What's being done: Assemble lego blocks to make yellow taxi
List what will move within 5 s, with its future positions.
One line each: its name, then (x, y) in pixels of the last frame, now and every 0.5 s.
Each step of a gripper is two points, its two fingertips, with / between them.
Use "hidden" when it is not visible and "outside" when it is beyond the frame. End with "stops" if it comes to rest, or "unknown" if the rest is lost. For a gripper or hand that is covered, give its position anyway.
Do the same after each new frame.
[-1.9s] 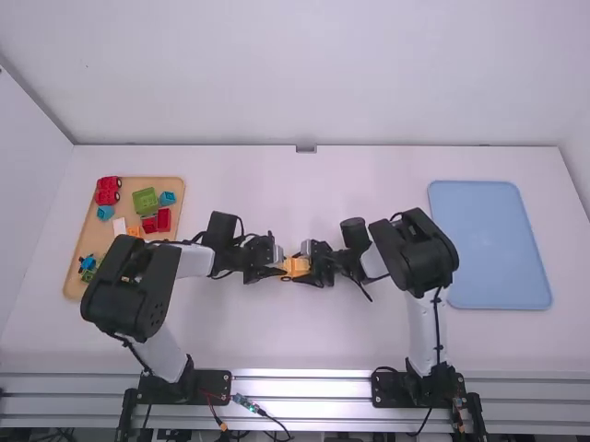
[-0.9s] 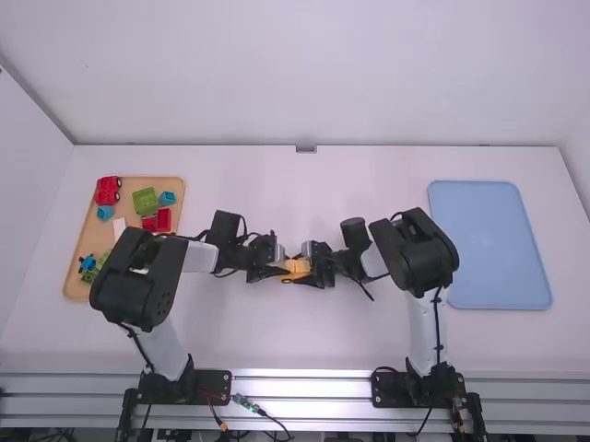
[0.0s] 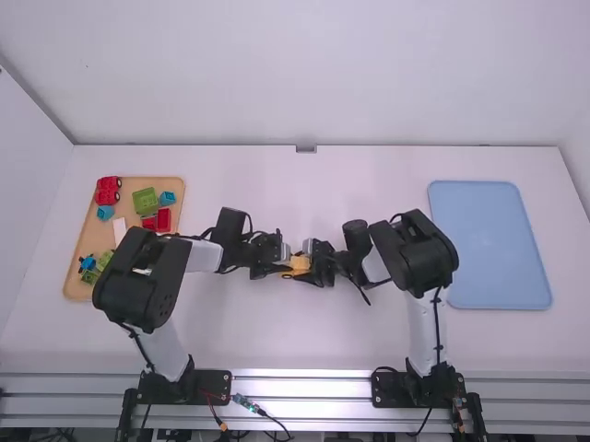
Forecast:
robot's left gripper: (292, 257)/(293, 267) (292, 258)/(293, 268) (292, 258)/(293, 269) (298, 258)/(297, 284) (286, 243)/(287, 273) (286, 261)/(286, 261) (288, 260)/(288, 260) (288, 261)/(288, 261) (287, 266)/(287, 266) stops

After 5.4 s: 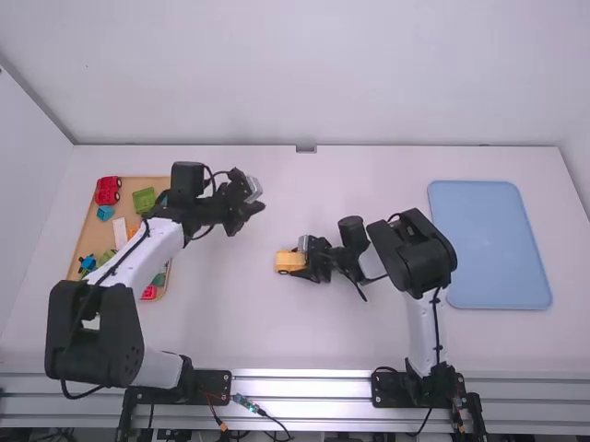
robot's left gripper: (265, 207)/(265, 207) (227, 197)/(257, 213) (223, 193)/(255, 206) (158, 214)/(195, 207) (124, 230)/(157, 216) (121, 227)/(149, 217) (120, 238)/(144, 231) (123, 240)/(145, 233) (128, 245)/(148, 238) (133, 243)/(151, 237) (132, 244)/(153, 236)
robot's right gripper: (291, 271)/(293, 251) (292, 273)/(295, 249) (298, 282)/(304, 250) (314, 260)/(334, 235) (321, 238)/(345, 214) (327, 234)/(349, 207) (330, 229)/(353, 203) stops

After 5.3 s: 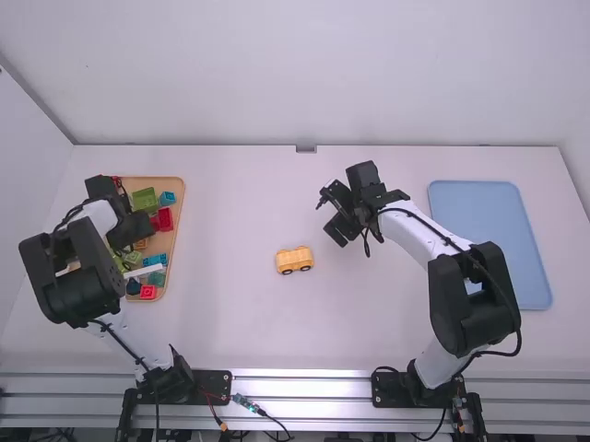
orange-yellow sloped lego block: (139, 238) hidden hidden hidden hidden hidden (152, 194) (190, 201) (253, 213) (280, 211) (283, 206)
robot's left gripper: (130, 241)/(150, 232) (132, 241)/(149, 234) (134, 243)/(150, 236) (137, 246)/(152, 239) (143, 242)/(154, 239) (143, 238)/(152, 235) (140, 227)/(150, 223) (209, 214)/(218, 217) (259, 216)/(264, 224) (282, 218)/(285, 226) (284, 206)/(286, 214)
robot's right gripper: (330, 231)/(353, 205) (331, 231)/(353, 205) (331, 232)/(354, 206) (331, 232)/(354, 206) (331, 232)/(354, 206) (331, 232)/(354, 206) (322, 215)/(347, 191) (304, 213)/(320, 187) (298, 229)/(294, 195) (288, 215)/(285, 188) (291, 215)/(292, 188)

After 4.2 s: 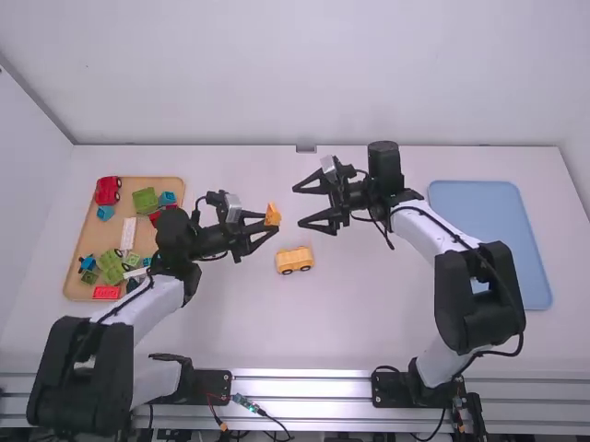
orange-yellow sloped lego block: (273, 216) (282, 208) (284, 206) (291, 209) (291, 208) (291, 209) (291, 210) (291, 211) (289, 213) (302, 210) (325, 212)
robot's left gripper: (270, 217)/(274, 225) (284, 208)/(287, 216) (286, 207)/(289, 215) (292, 211)/(295, 219) (292, 209)/(294, 217) (292, 211)/(295, 219) (292, 211)/(295, 219) (293, 212)/(295, 220) (291, 207)/(296, 224) (277, 201)/(284, 225) (250, 206)/(272, 222)
robot's right gripper: (299, 224)/(294, 190) (289, 214)/(287, 188) (293, 214)/(295, 190) (293, 211)/(295, 193) (289, 215)/(289, 198) (289, 215)/(289, 201) (290, 215)/(290, 203) (292, 213)/(292, 205) (291, 214)/(291, 207) (301, 206)/(302, 199) (319, 208)/(325, 204)

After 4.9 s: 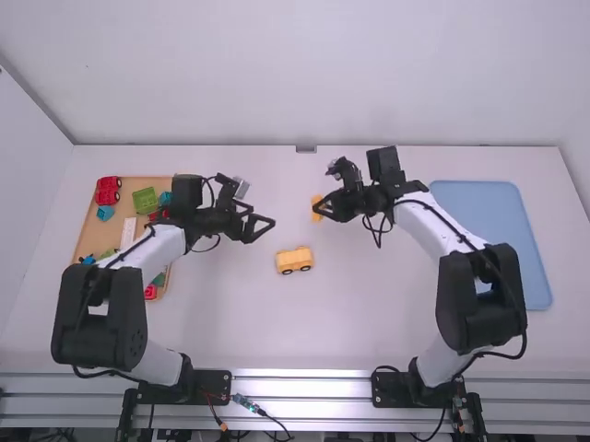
orange-yellow sloped lego block: (318, 208) (351, 227) (359, 248) (353, 252) hidden hidden hidden hidden hidden hidden hidden
robot's left gripper: (254, 209)/(274, 222) (246, 209)/(263, 236) (243, 204)/(259, 234) (241, 204)/(257, 235) (238, 206)/(255, 236) (237, 207)/(255, 237) (239, 214)/(254, 244) (242, 214)/(255, 245) (242, 214)/(255, 245) (241, 214)/(255, 245) (258, 218)/(263, 254)
robot's right gripper: (315, 207)/(320, 204) (349, 224)/(356, 219) (356, 254)/(360, 248) (347, 255)/(348, 248) (343, 252)/(343, 244) (341, 259)/(341, 251) (340, 260)/(341, 252) (340, 260)/(341, 251) (340, 262)/(341, 249) (340, 267)/(342, 234) (342, 249)/(345, 213)

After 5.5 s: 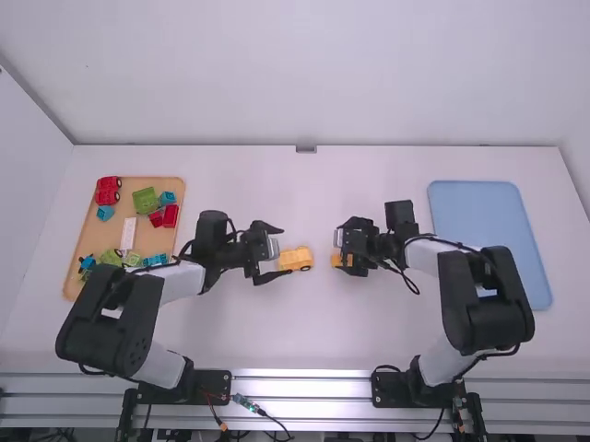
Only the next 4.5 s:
orange-yellow sloped lego block: (342, 260) (342, 259) (342, 258) (342, 258) (342, 258) (343, 257) (343, 257) (342, 257) (340, 255) (333, 249)
robot's left gripper: (284, 232)/(290, 270) (289, 239)/(296, 271) (287, 245)/(294, 279) (286, 246)/(294, 279) (286, 246)/(294, 279) (287, 247)/(294, 279) (287, 247)/(294, 279) (287, 247)/(294, 279) (286, 248)/(294, 281) (288, 239)/(295, 272)
robot's right gripper: (337, 264)/(338, 228) (340, 273)/(342, 237) (341, 275)/(340, 240) (339, 273)/(338, 239) (339, 266)/(339, 245) (340, 265)/(340, 248) (344, 263)/(345, 248) (341, 263)/(342, 251) (341, 262)/(341, 252) (335, 254)/(334, 244)

